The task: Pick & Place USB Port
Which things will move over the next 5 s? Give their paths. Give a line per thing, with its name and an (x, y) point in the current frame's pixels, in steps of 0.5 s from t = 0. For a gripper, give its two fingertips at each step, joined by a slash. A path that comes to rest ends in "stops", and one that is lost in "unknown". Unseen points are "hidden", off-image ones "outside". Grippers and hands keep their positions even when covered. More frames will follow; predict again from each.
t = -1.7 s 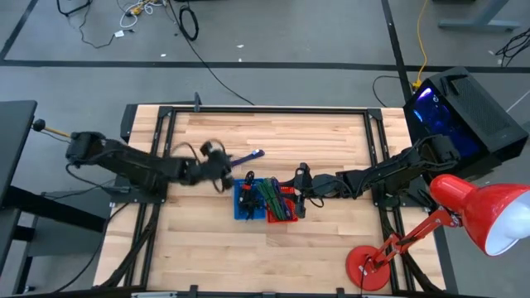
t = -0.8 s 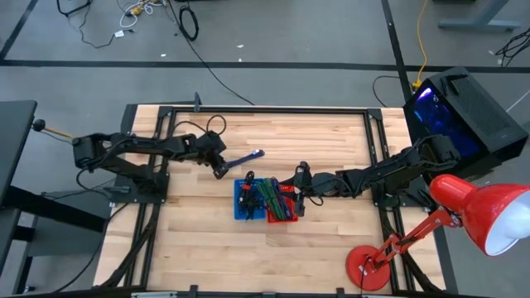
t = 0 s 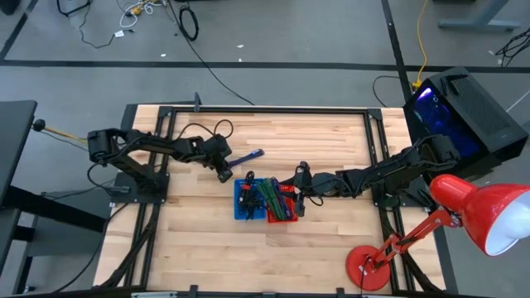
purple coiled cable: (245, 159) (253, 150) (261, 141) (266, 138) (268, 144) (267, 151) (264, 149) (269, 144) (270, 143) (269, 146) (271, 152)
robot's left gripper: (228, 167)/(230, 170) (228, 163)/(229, 164) (236, 139)/(237, 141) (253, 150)/(253, 152) (255, 154)/(255, 156) (256, 158)/(256, 160) (259, 147)/(259, 149) (262, 157)/(262, 159) (261, 149)/(261, 151) (261, 156)/(261, 157) (260, 160)/(260, 161)
robot's right gripper: (278, 192)/(280, 184) (278, 192)/(280, 184) (279, 188)/(281, 180) (271, 168)/(273, 160) (273, 158)/(274, 149) (276, 149)/(277, 140) (269, 158)/(269, 149) (269, 156)/(270, 146) (268, 160)/(268, 151) (268, 158)/(268, 149) (270, 154)/(270, 144)

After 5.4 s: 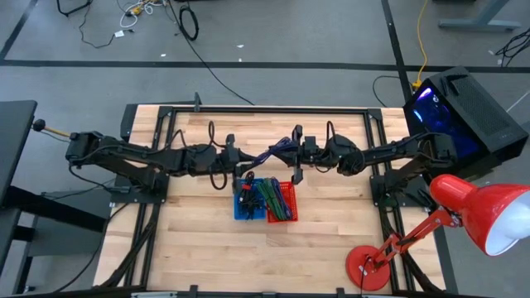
purple coiled cable: (271, 152) (278, 171) (288, 198) (286, 199) (283, 200) stops
robot's left gripper: (260, 160)/(260, 164) (252, 160)/(253, 168) (249, 157)/(250, 164) (249, 157)/(250, 164) (249, 158)/(250, 165) (249, 158)/(250, 165) (249, 158)/(250, 165) (242, 158)/(243, 165) (223, 158)/(224, 165) (215, 173)/(214, 180) (215, 174)/(214, 180)
robot's right gripper: (269, 150)/(269, 149) (274, 169)/(274, 168) (285, 197)/(285, 196) (284, 205)/(284, 204) (285, 207)/(285, 206) (284, 203)/(286, 196) (280, 205)/(283, 195) (290, 189)/(292, 177) (318, 180)/(321, 171) (321, 189)/(322, 179) (322, 188)/(322, 178)

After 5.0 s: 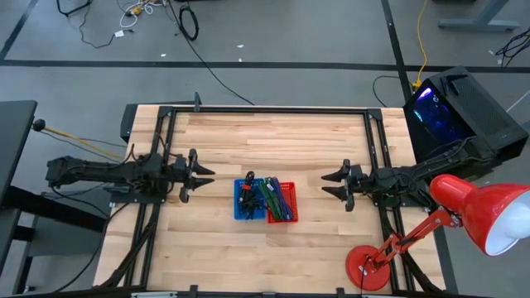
robot's left gripper: (215, 174)/(214, 180) (212, 172)/(211, 179) (193, 160)/(191, 167) (194, 158)/(193, 165) (195, 158)/(193, 165) (195, 158)/(193, 165) (197, 159)/(195, 166) (208, 171)/(207, 177) stops
robot's right gripper: (322, 188)/(322, 178) (326, 184)/(325, 175) (343, 167)/(340, 158) (355, 149)/(353, 142) (345, 157)/(346, 147) (334, 184)/(332, 172) stops

